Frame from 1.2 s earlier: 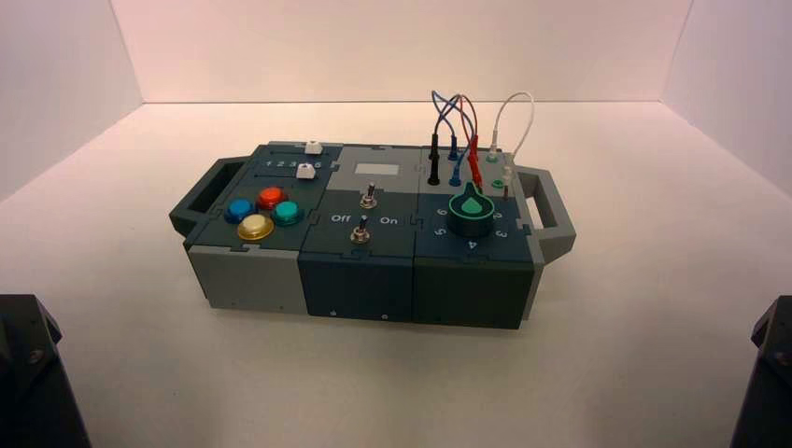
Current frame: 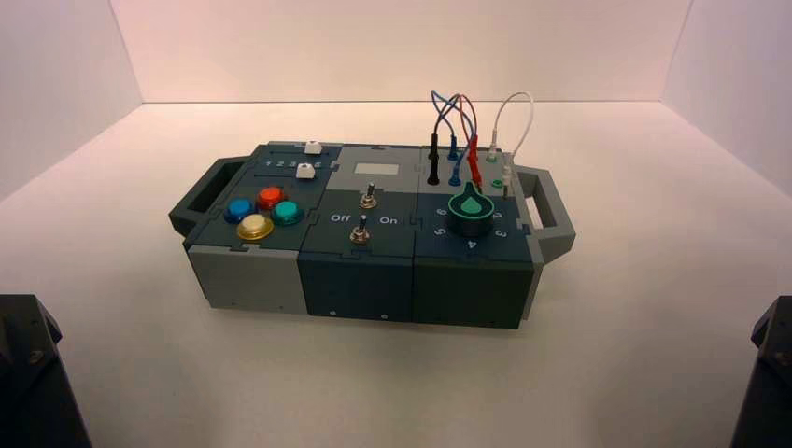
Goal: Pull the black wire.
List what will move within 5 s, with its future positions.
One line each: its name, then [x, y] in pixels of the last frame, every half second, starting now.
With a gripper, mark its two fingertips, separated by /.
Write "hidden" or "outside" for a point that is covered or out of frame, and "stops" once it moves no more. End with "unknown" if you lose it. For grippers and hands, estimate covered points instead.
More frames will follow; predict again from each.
robot's left gripper: outside outside outside [258, 16]/[258, 16] [275, 38]/[275, 38] [275, 42]/[275, 42] stops
robot's right gripper: outside outside outside/[603, 6] [461, 56]/[537, 59] [441, 112]/[518, 109] [412, 145]/[489, 136] [404, 178]/[477, 161] [412, 171]/[481, 152] [404, 174]/[472, 155] [401, 183]/[467, 163] [403, 184]/[462, 165]

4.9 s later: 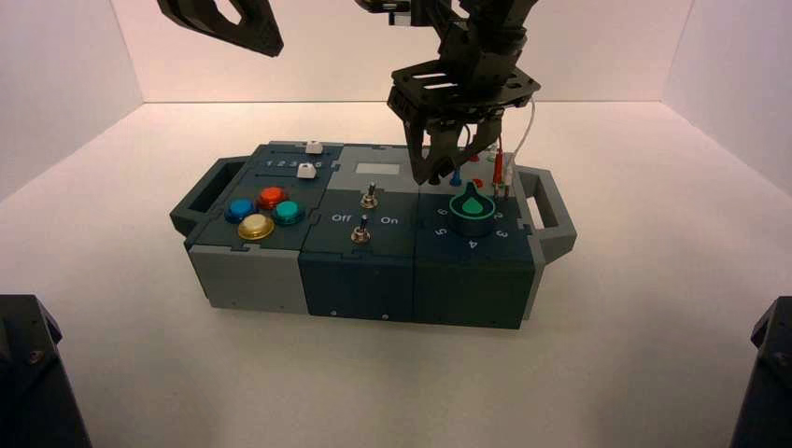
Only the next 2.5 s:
black wire with plugs: [437, 144] [437, 144] [437, 144] [435, 138] [433, 129] [431, 121]
robot's right gripper: [402, 184]/[462, 165] [414, 183]/[450, 171] [426, 178]/[441, 172] [426, 164]/[440, 158] [425, 136]/[440, 131] [407, 124]/[446, 111]

